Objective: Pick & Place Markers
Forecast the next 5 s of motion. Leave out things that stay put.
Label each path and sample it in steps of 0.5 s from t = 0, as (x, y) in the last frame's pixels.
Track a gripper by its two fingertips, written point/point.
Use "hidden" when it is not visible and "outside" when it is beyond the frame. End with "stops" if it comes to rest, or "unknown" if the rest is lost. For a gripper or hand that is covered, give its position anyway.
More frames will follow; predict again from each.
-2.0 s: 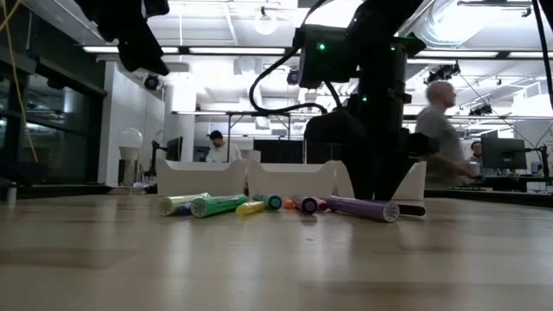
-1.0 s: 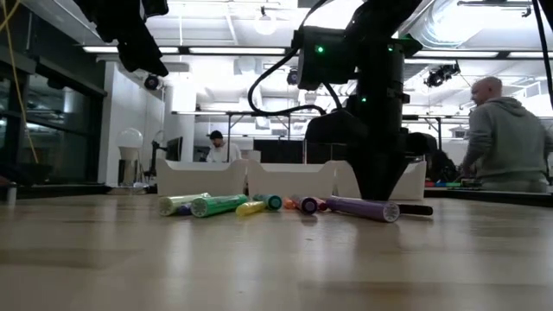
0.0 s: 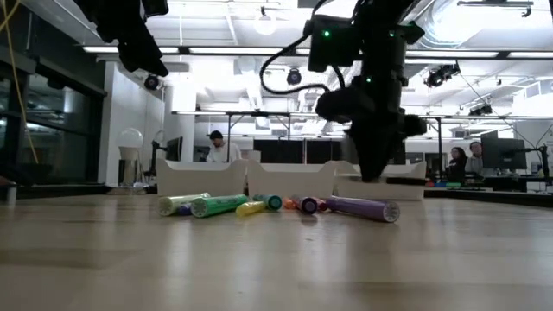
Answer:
black and white marker: (383, 180) (381, 161) (379, 153) (373, 152) hidden hidden hidden hidden hidden hidden hidden
robot's left gripper: (165, 73)/(159, 56) (166, 74)/(162, 57) (167, 78)/(167, 62) (167, 81)/(172, 66) (167, 81)/(174, 66) (167, 81)/(174, 66) (167, 82)/(175, 66) (167, 82)/(174, 67) (167, 81)/(172, 66) (166, 78)/(168, 61) (167, 75)/(164, 60)
robot's right gripper: (368, 181)/(370, 181) (371, 159)/(372, 159) (371, 156)/(372, 156) (365, 157)/(365, 157) (370, 181)/(369, 181) (371, 181)/(370, 180) (369, 179)/(368, 177) (352, 154)/(356, 155) (347, 137)/(353, 144) (336, 124)/(346, 134) (335, 114)/(350, 125)

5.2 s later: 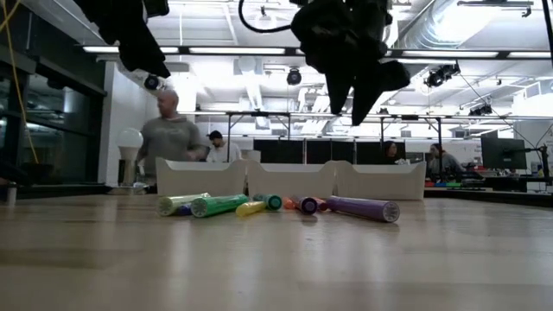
thick purple marker: (362, 208) (362, 208) (362, 208) (359, 208) (354, 208) (357, 157) hidden hidden hidden (271, 9) (269, 26)
orange highlighter: (290, 203) (290, 203) (290, 203) (290, 203) (296, 203) (306, 203) (311, 203) stops
dark purple-capped marker: (305, 204) (305, 204) (305, 204) (305, 204) (294, 204) (288, 205) stops
thin red marker: (318, 205) (318, 205) (318, 205) (318, 205) (305, 206) (298, 206) (300, 206) stops
robot's left gripper: (166, 74)/(161, 59) (158, 80)/(151, 65) (152, 83)/(144, 69) (151, 84)/(144, 70) (152, 84)/(145, 70) (158, 79)/(152, 63) (201, 32)/(197, 9) outside outside (277, 2)/outside (272, 16)/(274, 11)
robot's right gripper: (335, 109)/(354, 121) (350, 152)/(376, 158) (363, 218)/(392, 216) (365, 246)/(390, 242) (381, 244)/(389, 242) (399, 169)/(406, 167) (341, 77)/(347, 80) (279, 7)/(283, 12) (275, 7)/(277, 12) (276, 16)/(278, 21) outside/(303, 11)

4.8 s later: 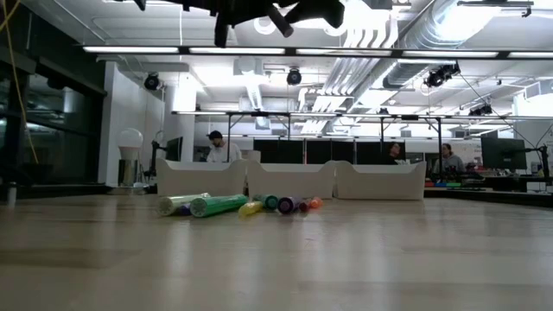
thick purple marker: (274, 15) (252, 50) (223, 96) (206, 132) (197, 151) hidden hidden hidden hidden hidden hidden
robot's left gripper: (276, 8)/(277, 2) (255, 47)/(258, 44) (223, 100)/(226, 98) (213, 143)/(214, 142) (200, 160)/(199, 160) (208, 163)/(206, 163) (209, 163)/(207, 163) (197, 163)/(194, 163) (178, 133)/(180, 129) (183, 122)/(194, 116) (171, 149)/(190, 146)
robot's right gripper: (278, 2)/(282, 17) (345, 7)/(351, 19) (360, 30)/(368, 37) (365, 39)/(375, 45) (369, 44)/(379, 48) (369, 44)/(380, 49) (369, 45)/(380, 50) (367, 43)/(377, 49) (363, 37)/(372, 47) (361, 33)/(370, 45) (357, 25)/(365, 39)

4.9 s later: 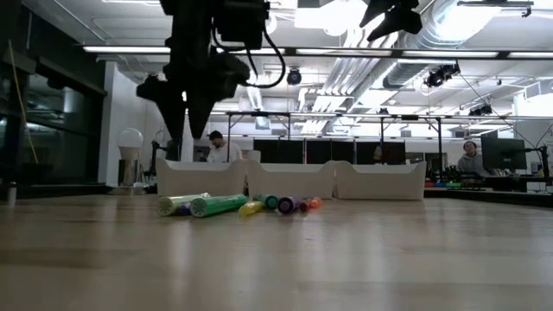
thick pale green marker: (184, 204) (176, 204) (168, 203) (160, 203) (154, 202) (153, 200) (171, 185) (202, 145) (207, 141) (202, 158) hidden
thin violet marker: (190, 208) (196, 208) (202, 208) (207, 208) stops
thick green marker: (219, 205) (226, 205) (233, 205) (237, 206) (232, 206) stops
robot's left gripper: (174, 141)/(192, 137) (163, 174)/(186, 170) (159, 205)/(184, 203) (143, 204)/(160, 205) (133, 210)/(146, 212) (133, 211)/(138, 212) (169, 188)/(173, 188) (198, 149)/(201, 149) (205, 145)/(207, 145) (199, 165)/(200, 166) (197, 177)/(196, 177)
robot's right gripper: (358, 27)/(366, 40) (356, 21)/(363, 35) (358, 22)/(364, 35) (364, 27)/(370, 39) (365, 28)/(371, 40) (366, 28)/(371, 40) (366, 31)/(372, 42) (367, 34)/(373, 43) (369, 36)/(376, 45) (368, 38)/(378, 47) (371, 45)/(383, 52)

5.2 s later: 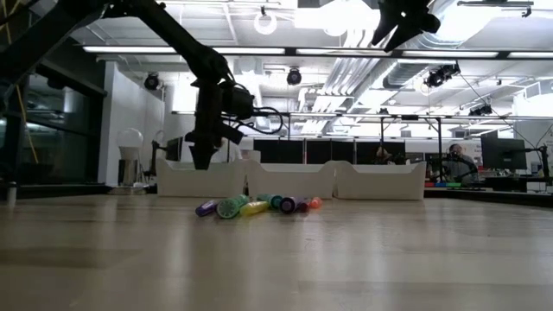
orange highlighter: (312, 203) (312, 203) (312, 203) (312, 203) (312, 203) (312, 203) (315, 203) (319, 203) stops
robot's left gripper: (201, 177)/(200, 178) (194, 176)/(192, 177) (198, 153)/(201, 153) (193, 125)/(199, 124) (164, 133)/(170, 131) (161, 121)/(162, 117) (176, 112)/(174, 107) stops
robot's right gripper: (372, 46)/(383, 53) (373, 47)/(384, 53) (370, 45)/(378, 52) (364, 64)/(371, 72) (352, 101)/(362, 107) (329, 141)/(348, 145) (313, 172)/(337, 174) (313, 203)/(340, 202) (312, 205)/(339, 205) (319, 223)/(347, 223) (324, 223)/(343, 223)

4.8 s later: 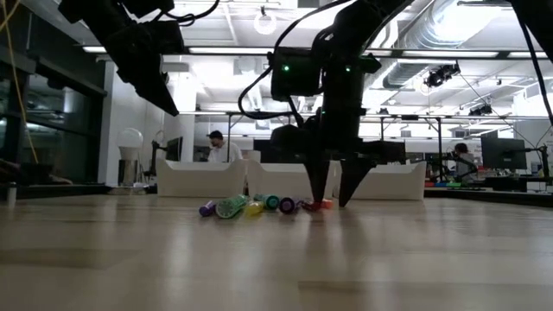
orange highlighter: (321, 203) (326, 203) (327, 203) (331, 198) (339, 184) (354, 152) (361, 140) (340, 137) (322, 134) hidden hidden
robot's left gripper: (175, 113)/(173, 108) (171, 115)/(168, 111) (173, 114)/(171, 109) (175, 113)/(172, 108) (187, 105)/(187, 98) (209, 86)/(212, 77) (212, 83)/(217, 74) (211, 83)/(217, 74) (211, 84)/(216, 75) (209, 86)/(215, 77) (207, 89)/(212, 79)
robot's right gripper: (321, 223)/(344, 223) (336, 225)/(349, 223) (344, 225)/(347, 224) (340, 216)/(343, 216) (345, 188)/(346, 188) (363, 147)/(364, 147) (376, 145)/(376, 145) (375, 146)/(375, 146) (316, 142)/(316, 142) (293, 165)/(293, 165) (297, 185)/(297, 185)

